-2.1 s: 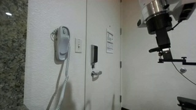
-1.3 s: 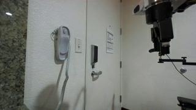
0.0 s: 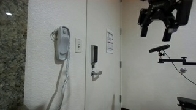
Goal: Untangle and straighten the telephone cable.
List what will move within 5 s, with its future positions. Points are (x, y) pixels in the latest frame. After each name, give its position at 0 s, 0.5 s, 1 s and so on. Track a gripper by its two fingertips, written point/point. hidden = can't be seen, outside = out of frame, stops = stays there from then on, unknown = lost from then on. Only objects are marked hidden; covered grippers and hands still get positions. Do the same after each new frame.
gripper: (143, 37)/(164, 41) (133, 32)/(150, 35) (116, 26)/(119, 29) (103, 32)/(103, 37) (95, 33)/(93, 37) (95, 32)/(93, 37) (95, 33)/(93, 37) (95, 33)/(93, 37) (95, 33)/(93, 37) (95, 33)/(93, 37) (95, 39)/(93, 44)

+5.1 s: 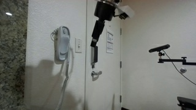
gripper: (95, 41)/(92, 46) (89, 44)/(83, 49) (87, 46)/(78, 50) (80, 46)/(69, 47) (79, 48)/(67, 47) (80, 50)/(68, 49) (80, 50)/(68, 49) (77, 51)/(66, 50) (76, 55)/(64, 56) (75, 58)/(63, 59) (71, 60)/(64, 61)

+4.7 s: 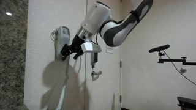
gripper: (74, 59)/(63, 60) (70, 61)/(66, 61) (68, 61)/(68, 61) (67, 61)/(64, 62) (73, 61)/(63, 62) (75, 61)/(63, 62) (74, 61)/(63, 63) (70, 63)/(65, 63) (66, 61)/(64, 61) (64, 49)/(62, 49) (72, 52)/(70, 52)

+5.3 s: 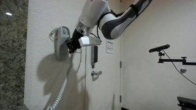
coiled white telephone cable: (67, 72) (68, 72) (67, 70) (66, 68) (67, 68) (68, 67) (70, 67) (73, 63) (75, 59) (76, 57) (76, 56)
gripper: (72, 52)/(70, 53) (75, 50)/(73, 51) (75, 45)/(73, 46) (74, 42)/(71, 42) (73, 42)/(71, 43) (72, 39)/(69, 40) (77, 39)/(75, 39) (85, 35)/(83, 35) (88, 28)/(86, 28) (88, 29)/(86, 29) (85, 27)/(82, 27)

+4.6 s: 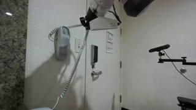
coiled white telephone cable: (77, 57) (75, 56) (69, 53) (61, 51) (51, 54) (53, 64) (54, 71) (54, 71) (50, 71) (48, 71) (51, 71)
gripper: (88, 29)/(86, 29) (82, 26)/(80, 26) (73, 20)/(70, 20) (61, 22)/(58, 22) (47, 24)/(43, 24) (39, 27)/(28, 29) (52, 30)/(30, 34) (59, 36)/(40, 40) (58, 36)/(39, 40) (58, 36)/(39, 40) (58, 37)/(38, 42)

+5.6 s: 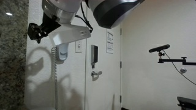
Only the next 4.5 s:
gripper: (58, 38)/(38, 42) (59, 39)/(38, 44) (59, 47)/(39, 52) (60, 54)/(41, 60) (57, 59)/(39, 69) (53, 67)/(39, 81) (55, 74)/(44, 91) (55, 74)/(44, 91) (54, 76)/(43, 93) (41, 84)/(30, 108)

